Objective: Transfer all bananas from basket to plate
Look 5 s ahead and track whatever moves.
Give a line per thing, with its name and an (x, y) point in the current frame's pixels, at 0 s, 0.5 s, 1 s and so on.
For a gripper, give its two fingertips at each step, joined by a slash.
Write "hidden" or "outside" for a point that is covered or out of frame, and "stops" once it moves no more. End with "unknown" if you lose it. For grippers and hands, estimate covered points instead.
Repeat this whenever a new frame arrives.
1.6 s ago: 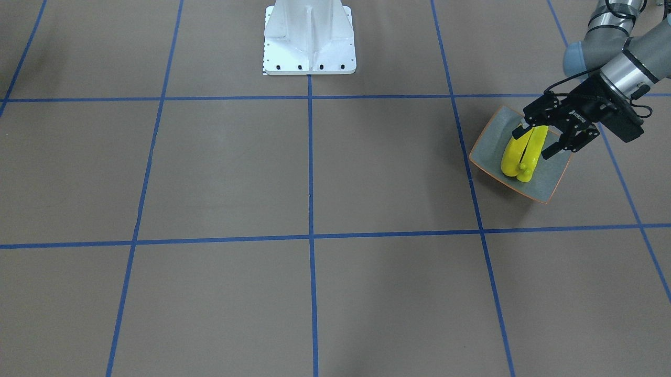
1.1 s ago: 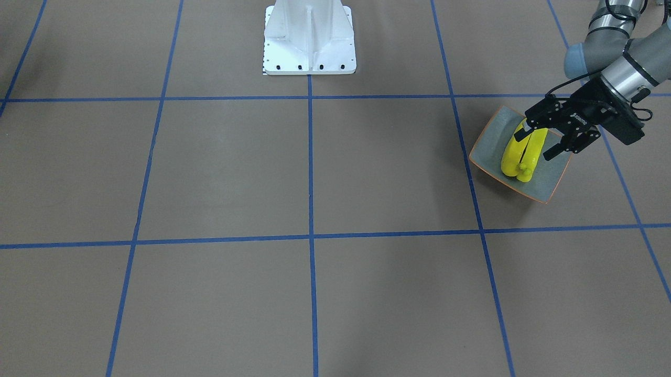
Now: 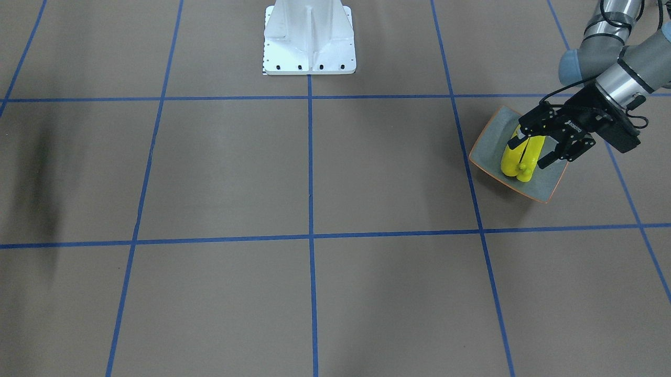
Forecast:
yellow banana: hidden hidden (279, 228) (312, 220) (346, 212) (378, 203) (381, 192) (384, 181) (387, 173) (392, 172) (412, 167)
robot's left gripper: (536, 167)/(508, 148) (507, 171)/(480, 151) (469, 164)/(444, 146) (426, 162)/(407, 152) (405, 180)/(390, 178) (397, 189)/(382, 190) (392, 187)/(377, 187) (382, 184)/(368, 183) (377, 185)/(369, 185) (380, 186)/(372, 186) (412, 187)/(407, 189)
robot's right gripper: (4, 255)/outside (184, 241)/(165, 250) (292, 206)/(274, 215) (349, 183)/(329, 191) (374, 191)/(352, 199) (383, 184)/(361, 193) (390, 172)/(369, 182) (392, 167)/(371, 177) (399, 153)/(364, 171) (383, 136)/(338, 159) (318, 154)/(271, 172)

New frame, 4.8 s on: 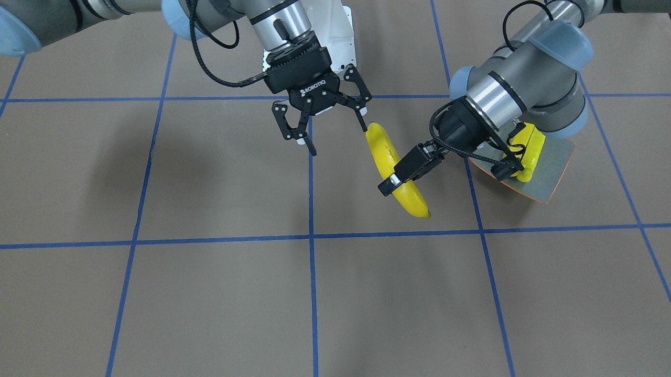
yellow banana: (394, 172) (436, 161) (477, 150) (519, 139) (513, 142) (507, 145) stops
robot's left gripper: (392, 189)/(386, 189) (449, 178)/(443, 178) (500, 156)/(491, 154) (510, 142)/(499, 138) (513, 143)/(500, 138) (517, 146)/(498, 139) (526, 145)/(499, 133) (535, 149)/(508, 135) (532, 161)/(505, 148) stops
robot's right gripper: (350, 137)/(304, 158) (268, 178)/(219, 194) (196, 204)/(143, 220) (186, 208)/(131, 224) (186, 209)/(131, 225) (186, 209)/(132, 225) (168, 212)/(112, 228) (44, 207)/outside outside outside outside

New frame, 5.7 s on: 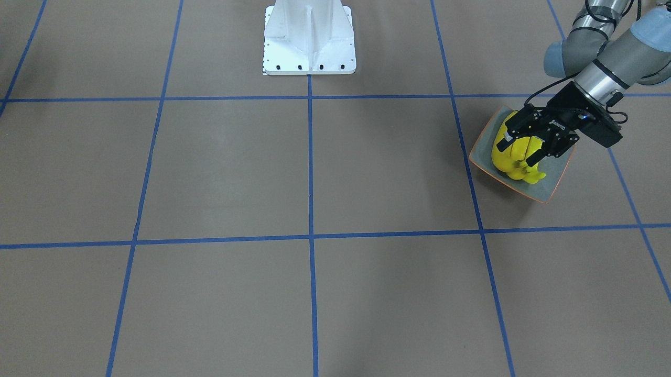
curved yellow banana: hidden hidden hidden hidden hidden hidden hidden hidden (257, 199) (299, 177) (341, 155)
robot's left gripper: (527, 164)/(499, 150) (527, 165)/(500, 150) (527, 165)/(500, 150) (528, 165)/(500, 151) (528, 165)/(501, 151) (527, 165)/(500, 152) (524, 166)/(496, 152) (501, 170)/(474, 152) (465, 166)/(438, 141) (421, 145)/(394, 114) (394, 127)/(369, 94)
robot's right gripper: outside outside outside outside outside outside outside (135, 246)/(119, 244) (266, 205)/(249, 206) (337, 170)/(319, 170) (370, 149)/(351, 150)

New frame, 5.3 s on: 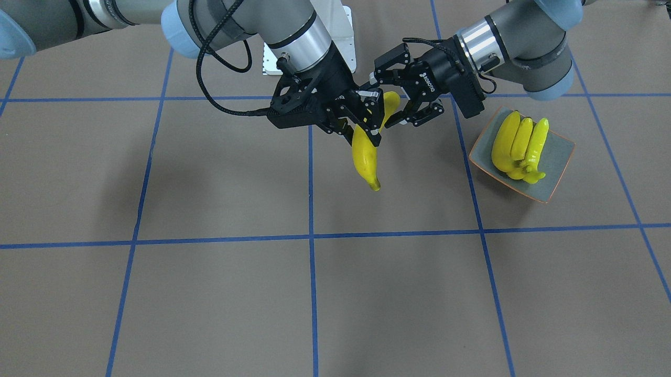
yellow banana: (521, 145) (521, 145) (521, 145) (521, 145) (521, 145) (521, 145) (522, 145) (525, 146) (533, 152) stops
greenish-yellow banana: (536, 149) (536, 149) (536, 149) (536, 149) (536, 149) (536, 149) (537, 149) (541, 151) (549, 157) stops
yellow banana: (504, 145) (504, 145) (504, 145) (504, 145) (504, 145) (504, 145) (505, 145) (510, 147) (517, 148) stops
curved yellow banana: (369, 140) (371, 138) (392, 138) (424, 139) (449, 138) (471, 136) (488, 136) (490, 142) (495, 145) stops
robot's left gripper: (386, 123)/(362, 91) (374, 116)/(360, 97) (376, 116)/(365, 102) (414, 122)/(403, 110) (475, 123)/(464, 111) (496, 126)/(485, 115) (496, 127)/(486, 117) (504, 133)/(490, 119) (518, 139)/(494, 114) (511, 133)/(487, 107) (524, 142)/(496, 119)
robot's right gripper: (377, 143)/(358, 145) (379, 141)/(360, 143) (371, 143)/(336, 149) (274, 202)/(230, 204) (186, 239)/(137, 238) (155, 248)/(105, 246) (144, 251)/(92, 249) (144, 251)/(92, 249) (146, 250)/(94, 249) (146, 250)/(94, 248) (135, 250)/(83, 248)

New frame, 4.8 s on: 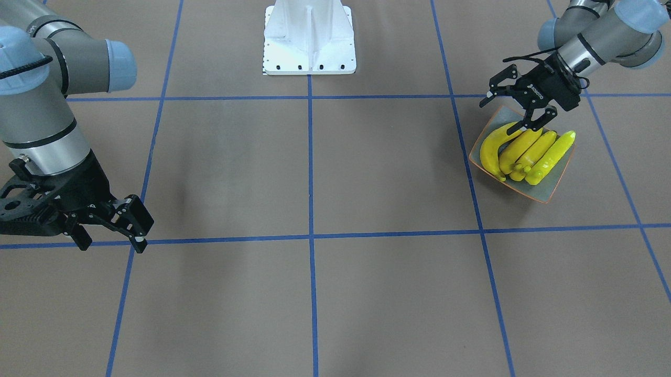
robot's left gripper: (505, 132)/(480, 106) (571, 161)/(537, 142) outside/(627, 157) outside outside outside outside outside stops
robot's right gripper: (142, 250)/(91, 248) (107, 248)/(53, 247) (16, 240)/outside outside outside outside outside outside outside outside outside

